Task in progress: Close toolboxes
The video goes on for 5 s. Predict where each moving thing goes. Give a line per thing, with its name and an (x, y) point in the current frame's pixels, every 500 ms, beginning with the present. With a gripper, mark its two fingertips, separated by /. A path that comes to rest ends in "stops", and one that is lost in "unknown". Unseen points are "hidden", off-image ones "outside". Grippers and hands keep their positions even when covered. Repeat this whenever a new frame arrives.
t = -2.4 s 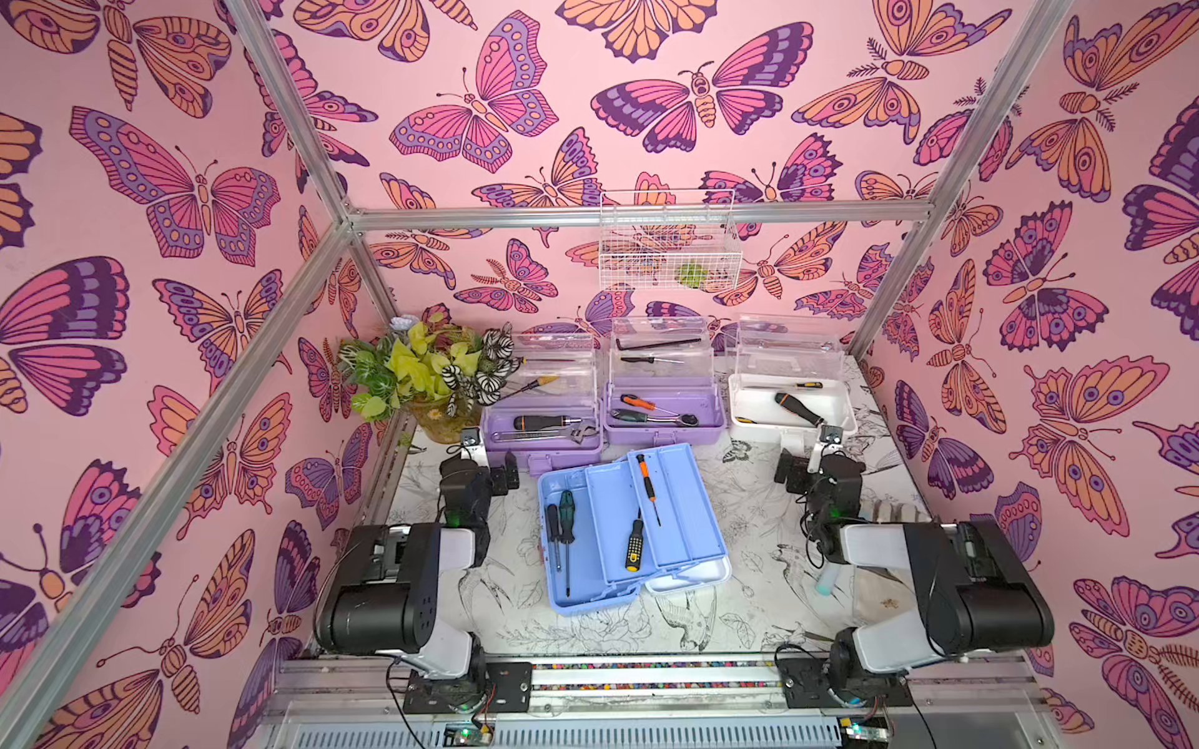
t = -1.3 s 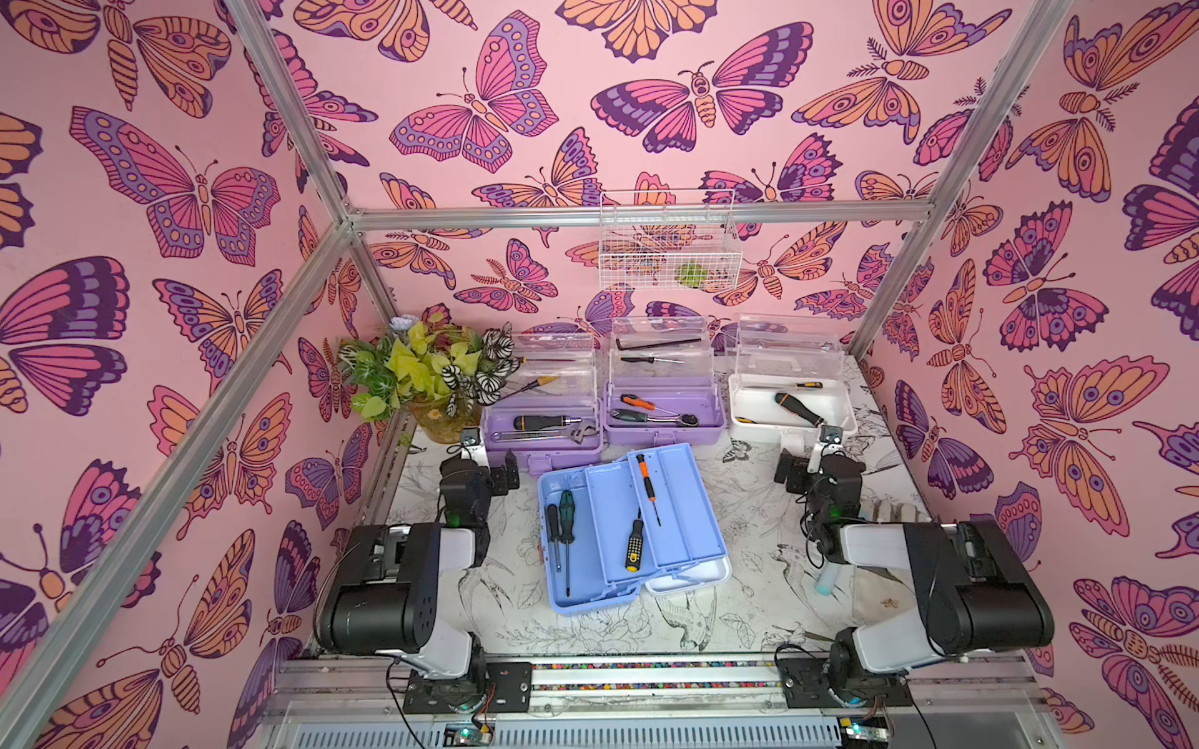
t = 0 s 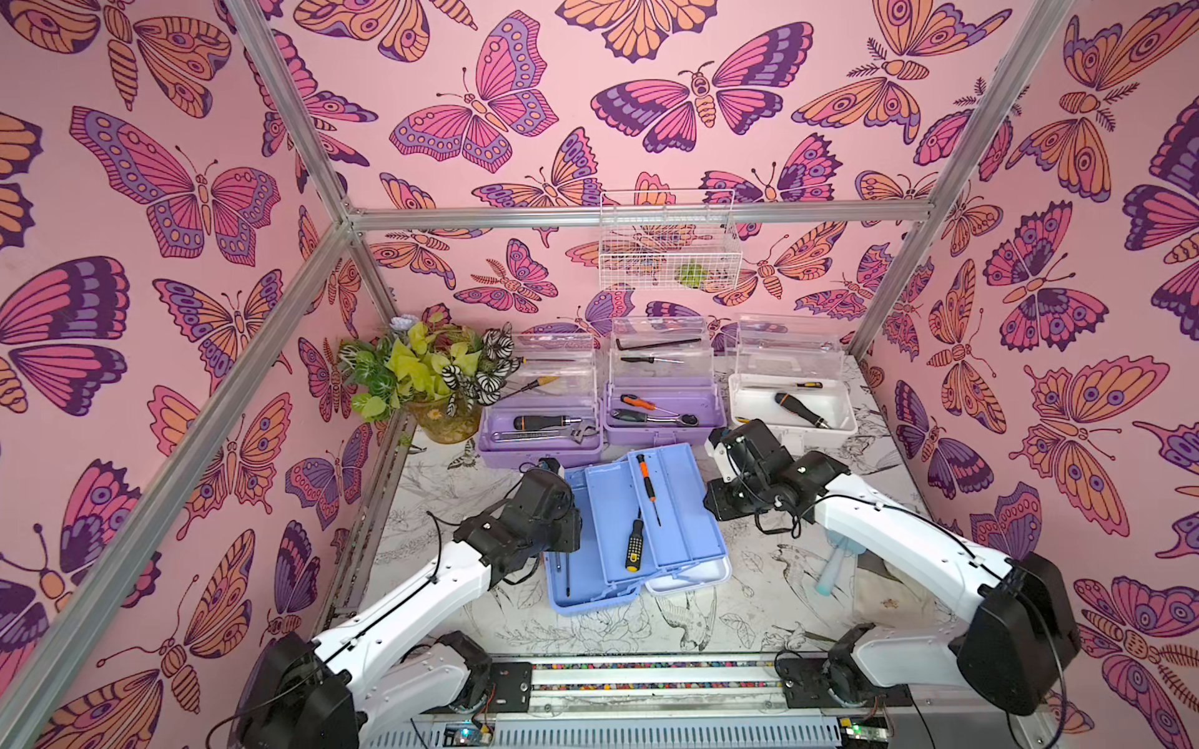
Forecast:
blue toolbox with white lid: (633, 528) (648, 530) (658, 532) (652, 532) (645, 538) (656, 549) stops
robot's left gripper: (553, 521)/(580, 522) (571, 541)/(598, 546) (552, 492)/(584, 495) (565, 472)/(575, 473) (574, 488)/(575, 489) (587, 525)/(594, 525) (571, 497)/(603, 501) (569, 459)/(603, 463) (548, 457)/(584, 460) stops
robot's right gripper: (705, 504)/(715, 502) (702, 495)/(703, 494) (720, 472)/(735, 466) (745, 531)/(760, 531) (725, 517)/(736, 518) (691, 473)/(704, 473) (741, 497)/(761, 497) (722, 501)/(732, 501) (689, 470)/(695, 468) (745, 524)/(773, 522) (752, 569)/(770, 571)

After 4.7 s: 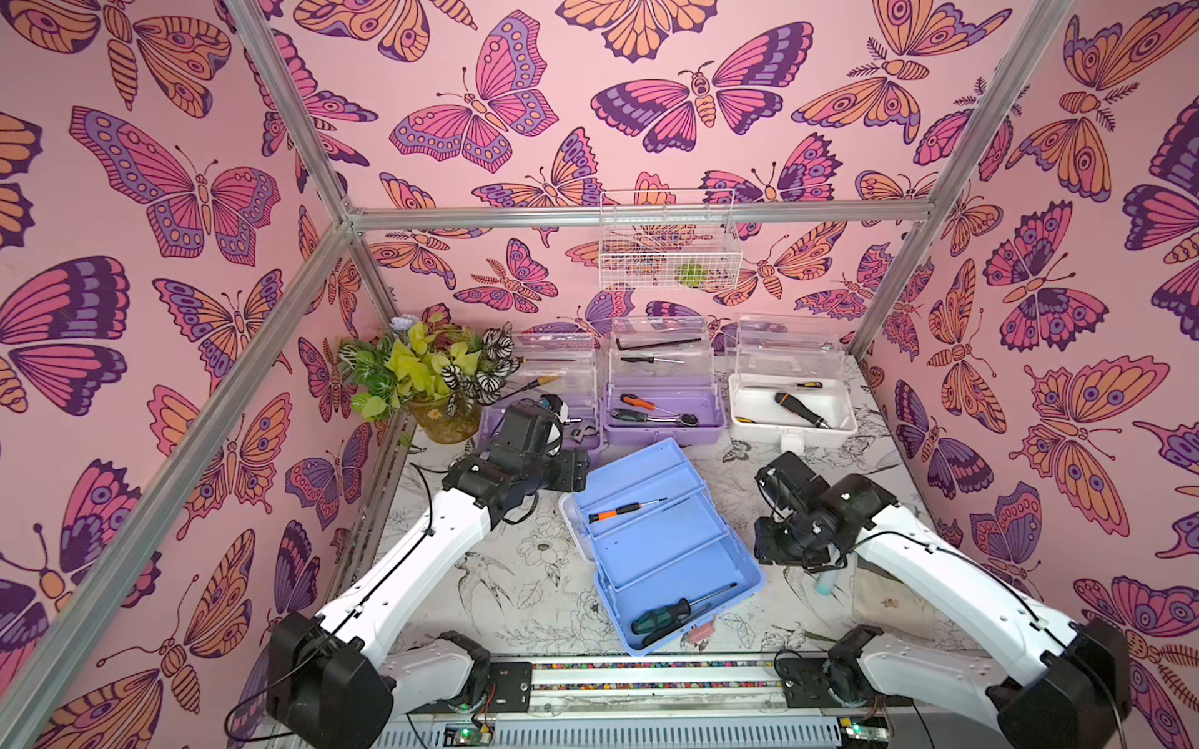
robot's left gripper: (554, 459)/(590, 463) (552, 462)/(589, 466) (549, 459)/(588, 463) (547, 458)/(586, 462) (547, 462)/(588, 466) (544, 476)/(586, 477) (542, 521)/(580, 516) (576, 544)/(597, 541) (592, 546)/(597, 545) (571, 532)/(575, 532) (545, 531)/(549, 531)
robot's right gripper: (755, 554)/(782, 556) (751, 570)/(766, 572) (748, 510)/(767, 508) (764, 543)/(799, 549) (748, 555)/(769, 560) (753, 533)/(757, 533) (746, 509)/(763, 511) (745, 517)/(769, 523) (753, 524)/(773, 530) (757, 516)/(772, 520) (727, 515)/(734, 517)

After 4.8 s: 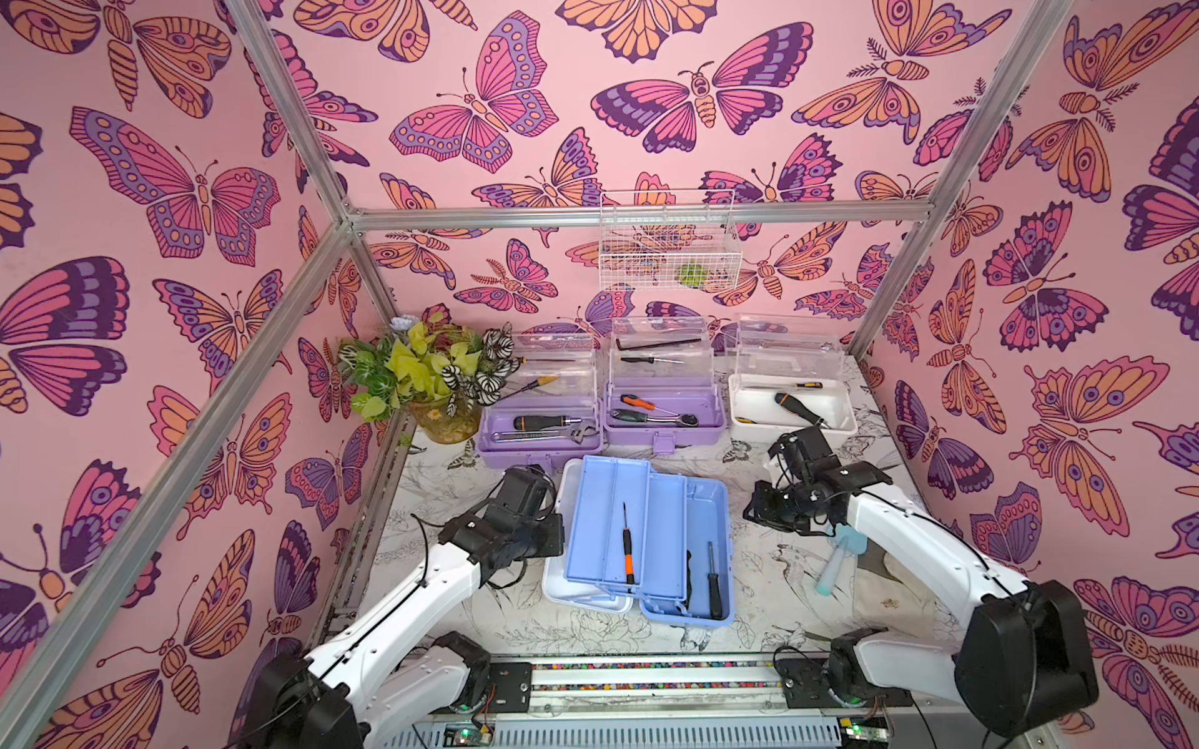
robot's left gripper: (554, 533)/(557, 532) (541, 526)/(545, 526) (541, 516)/(548, 516) (557, 502)/(583, 503) (611, 484)/(636, 490) (646, 484)/(670, 490) (651, 482)/(675, 489) (657, 481)/(680, 487) (631, 488)/(678, 499) (620, 506)/(667, 519) (601, 502)/(649, 512)
robot's right gripper: (744, 515)/(753, 518) (712, 515)/(716, 517) (702, 510)/(705, 511) (700, 508)/(703, 509) (700, 508)/(702, 509) (694, 508)/(696, 508) (693, 503)/(701, 505) (672, 518)/(679, 519) (704, 513)/(714, 515) (727, 521)/(739, 524) (713, 534)/(723, 538)

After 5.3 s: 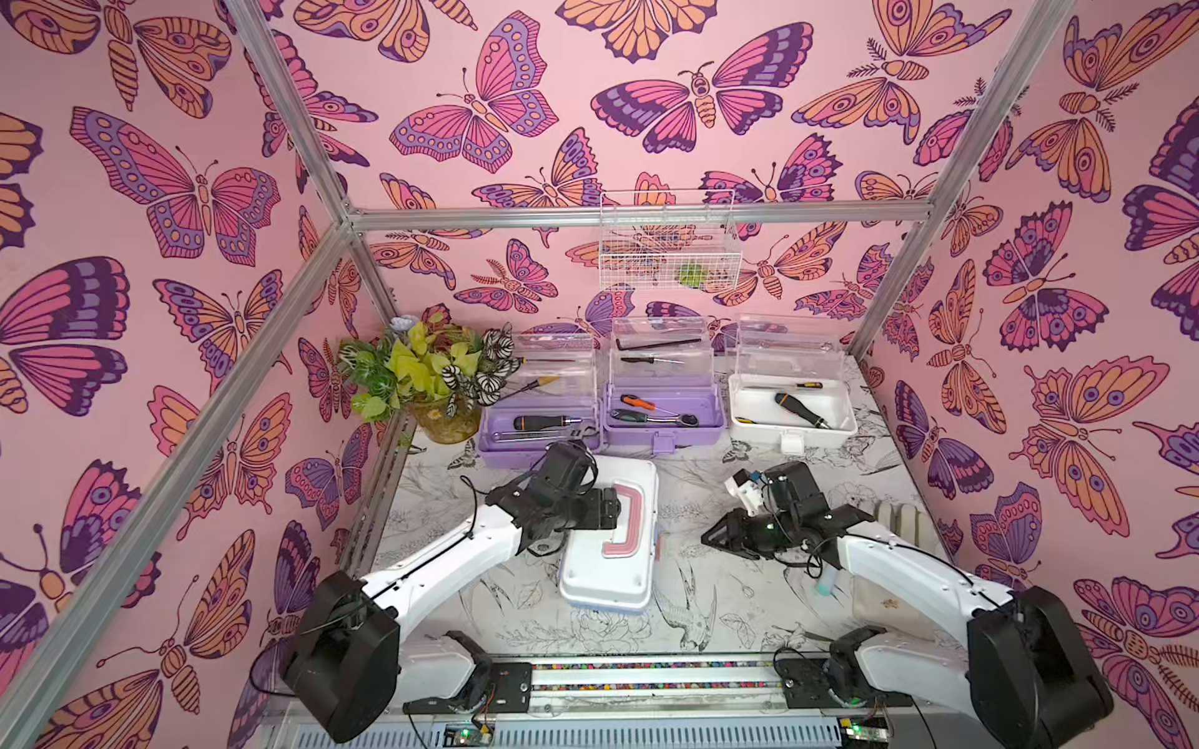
robot's right gripper: (702, 539)/(711, 543) (680, 538)/(686, 541) (661, 547)/(666, 550) (649, 541)/(652, 543) (656, 542)/(660, 543) (656, 531)/(661, 533) (652, 529)/(661, 531) (652, 532)/(657, 533) (649, 539)/(654, 540) stops

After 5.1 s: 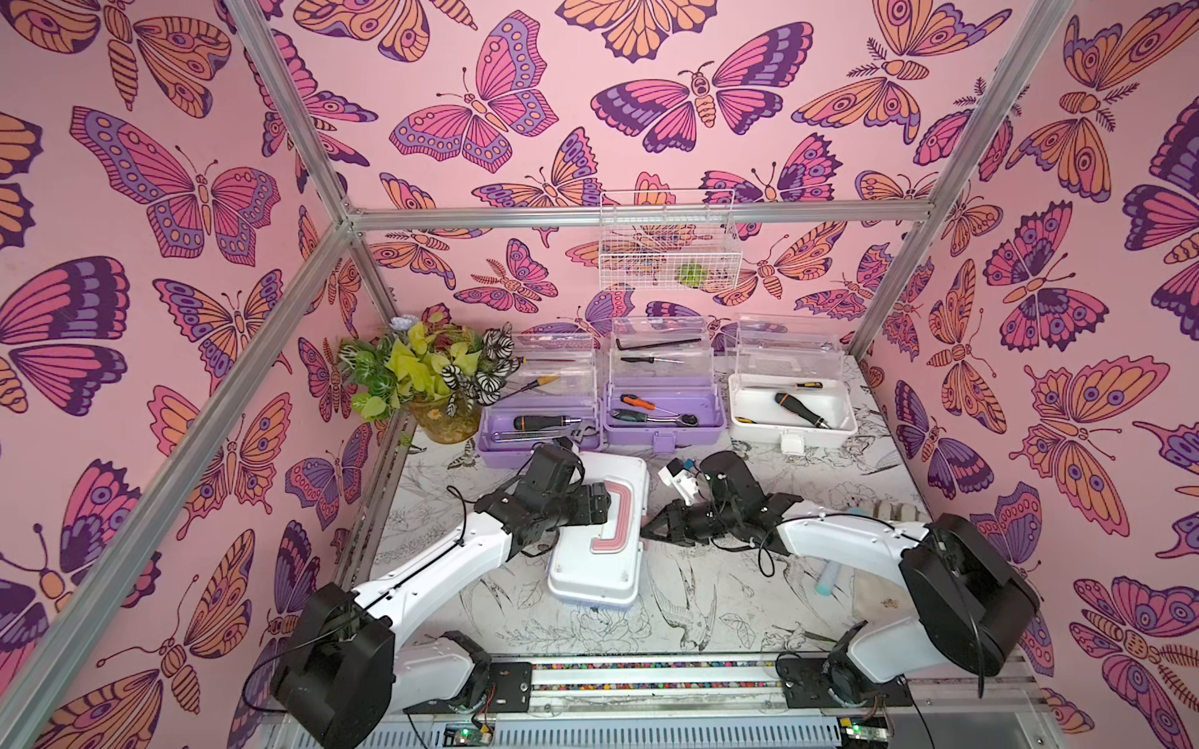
blue toolbox with white lid: (599, 530) (597, 530) (596, 530) (592, 534) (575, 530) stops
white toolbox with clear lid: (791, 388) (791, 388) (791, 388) (791, 388) (791, 388) (791, 388) (791, 388) (790, 392) (791, 400) (802, 419) (802, 419)
robot's left gripper: (570, 503)/(610, 501) (565, 501)/(605, 498) (567, 503)/(606, 500) (566, 503)/(606, 500) (530, 496)/(574, 498) (514, 474)/(564, 482) (582, 462)/(630, 481) (618, 486)/(662, 509) stops
robot's right gripper: (641, 534)/(646, 535) (635, 524)/(640, 526) (646, 533)/(652, 535) (643, 545)/(649, 547) (669, 518)/(679, 519) (761, 461)/(775, 465) (759, 422)/(772, 424) (742, 416)/(754, 417) (760, 448)/(772, 449) (812, 470)/(838, 481) (841, 476)/(866, 494)

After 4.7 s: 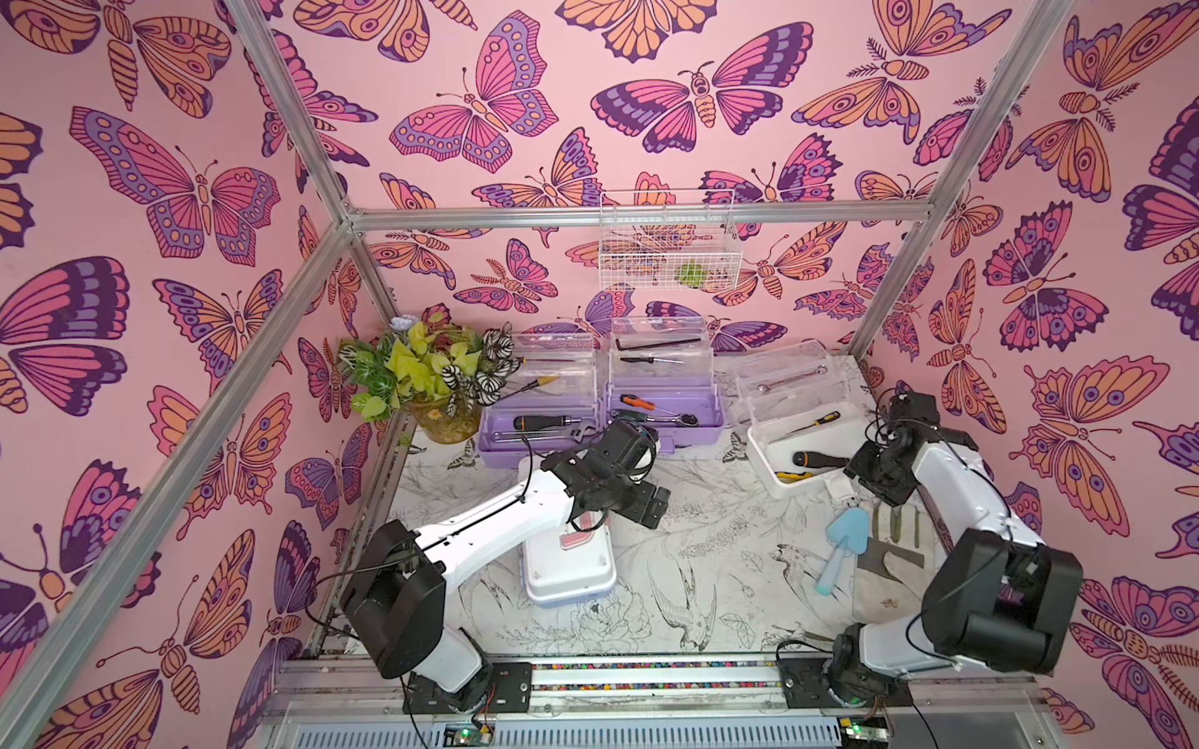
white toolbox with clear lid: (802, 419) (802, 419) (802, 419) (804, 419) (810, 419) (816, 420) (824, 422) (832, 417) (820, 401) (739, 449) (725, 485)
robot's left gripper: (625, 489)/(666, 508) (624, 488)/(665, 508) (619, 490)/(661, 508) (612, 498)/(653, 515) (613, 498)/(654, 514) (613, 497)/(654, 513) (611, 496)/(653, 512) (614, 491)/(656, 507) (610, 489)/(652, 504) (564, 466)/(606, 474) (566, 474)/(607, 483)
robot's right gripper: (849, 476)/(874, 493) (840, 467)/(864, 485) (822, 466)/(846, 482) (827, 474)/(839, 482) (841, 471)/(848, 478) (856, 463)/(860, 468) (871, 462)/(875, 467) (882, 465)/(886, 471) (873, 442)/(877, 448) (807, 472)/(812, 475) (793, 496)/(798, 498)

